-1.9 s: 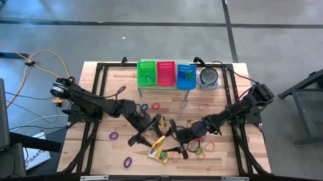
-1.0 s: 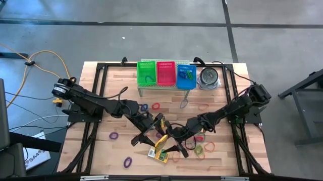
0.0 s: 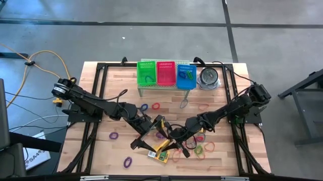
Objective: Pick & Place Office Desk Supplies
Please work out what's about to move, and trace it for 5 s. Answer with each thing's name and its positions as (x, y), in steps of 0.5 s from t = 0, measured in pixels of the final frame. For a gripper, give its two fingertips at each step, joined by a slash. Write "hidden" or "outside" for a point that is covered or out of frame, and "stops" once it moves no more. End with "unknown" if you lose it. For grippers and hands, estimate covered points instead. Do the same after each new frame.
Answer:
yellow crayon box: (163, 146) (165, 140) (166, 113) (165, 85) (163, 66) (162, 64) (160, 65) (162, 70) (166, 75) stops
robot's left gripper: (168, 139)/(156, 152) (163, 131)/(154, 145) (146, 111)/(147, 124) (142, 111)/(144, 124) (142, 110)/(143, 123) (143, 113)/(143, 126) (144, 114)/(144, 127) (144, 114)/(144, 127) (143, 115)/(143, 128) (139, 117)/(141, 130) (138, 121)/(140, 134)
robot's right gripper: (161, 151)/(161, 150) (166, 142)/(166, 141) (175, 119)/(175, 118) (175, 92)/(176, 91) (167, 74)/(168, 73) (167, 73)/(167, 73) (165, 74)/(167, 73) (162, 74)/(167, 71) (167, 73)/(170, 70) (194, 97)/(197, 92) (209, 108)/(212, 102)

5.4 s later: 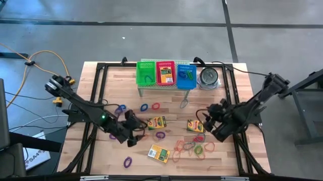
orange rubber band: (203, 107) (203, 107) hidden hidden hidden hidden hidden hidden (184, 133) (177, 144) (170, 143)
robot's left gripper: (143, 121)/(145, 136) (150, 131)/(148, 145) (150, 128)/(149, 141) (150, 129)/(148, 142) (150, 128)/(148, 142) (151, 127)/(150, 140) (152, 130)/(151, 143) (153, 130)/(152, 143) (158, 128)/(154, 143) (168, 127)/(163, 141) (172, 131)/(166, 144)
robot's right gripper: (202, 113)/(206, 108) (207, 114)/(211, 109) (201, 111)/(204, 106) (200, 110)/(203, 106) (199, 112)/(202, 108) (200, 111)/(202, 108) (201, 109)/(201, 109) (193, 111)/(193, 111) (183, 138)/(183, 138) (177, 151)/(177, 151) (170, 145)/(170, 145)

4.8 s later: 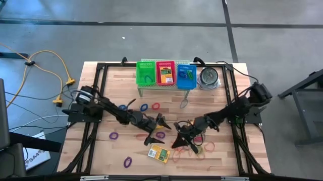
orange rubber band: (172, 144) (168, 140) (166, 138) (165, 138) (165, 138) (165, 138) (165, 138) (165, 138) (166, 139) (165, 140) (163, 142)
robot's left gripper: (172, 130)/(165, 143) (171, 136)/(164, 149) (170, 137)/(163, 149) (167, 143)/(157, 154) (166, 145)/(155, 155) (166, 145)/(155, 155) (167, 143)/(157, 154) (166, 144)/(156, 154) (165, 144)/(158, 151) (163, 147)/(159, 151) (161, 149)/(161, 149)
robot's right gripper: (172, 148)/(172, 148) (168, 142)/(168, 142) (167, 138)/(167, 138) (167, 137)/(167, 137) (167, 137)/(167, 137) (167, 138)/(167, 138) stops

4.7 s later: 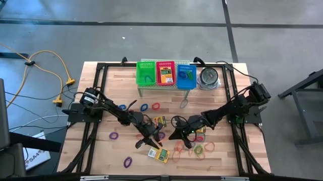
orange rubber band: (165, 140) (161, 144) (161, 142) (155, 119) (151, 94) (149, 82) (150, 79) (152, 77) (152, 76) (151, 76) (149, 77)
robot's left gripper: (162, 148)/(159, 150) (160, 149)/(160, 149) (161, 147)/(161, 147) (157, 119)/(157, 119) (152, 93)/(152, 93) (150, 80)/(150, 80) (147, 70)/(147, 70) (149, 71)/(149, 71) (148, 72)/(151, 74) (145, 70)/(148, 73) (132, 94)/(134, 98)
robot's right gripper: (169, 139)/(169, 139) (170, 142)/(169, 141) (174, 150)/(171, 144) (175, 151)/(171, 144) (175, 152)/(172, 146) (175, 153)/(171, 146) (172, 150)/(169, 144) (173, 153)/(169, 147) stops

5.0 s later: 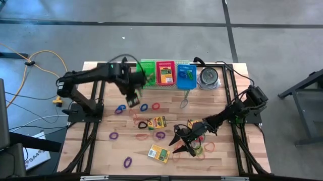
green plastic basket: (146, 73) (146, 73) (145, 67) stops
robot's left gripper: (132, 94)/(134, 98) (126, 101)/(127, 105) (121, 95)/(122, 99) (121, 97)/(123, 100) (111, 103)/(114, 107) (113, 99)/(116, 101) (117, 98)/(121, 99) (118, 101)/(122, 103) (119, 103)/(123, 104) (118, 105)/(121, 106) (118, 108)/(118, 109)

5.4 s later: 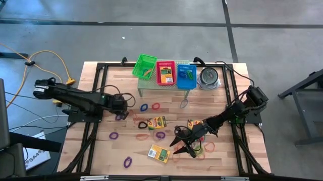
blue hair tie: hidden hidden (153, 123) (160, 122) (164, 122) stops
robot's left gripper: (121, 109)/(121, 109) (142, 113)/(142, 114) (153, 119)/(153, 119) (163, 121)/(163, 122) (164, 120)/(164, 120) (165, 118)/(166, 119) (165, 118)/(166, 118) (165, 118)/(166, 118) (165, 118)/(166, 119) (165, 117)/(167, 120) (164, 122)/(167, 127)
robot's right gripper: (173, 154)/(170, 147) (172, 152)/(169, 146) (165, 137)/(165, 130) (165, 131)/(166, 123) (164, 127)/(165, 120) (163, 127)/(164, 122) (163, 125)/(163, 120) (163, 122)/(163, 122) (164, 124)/(164, 124) stops

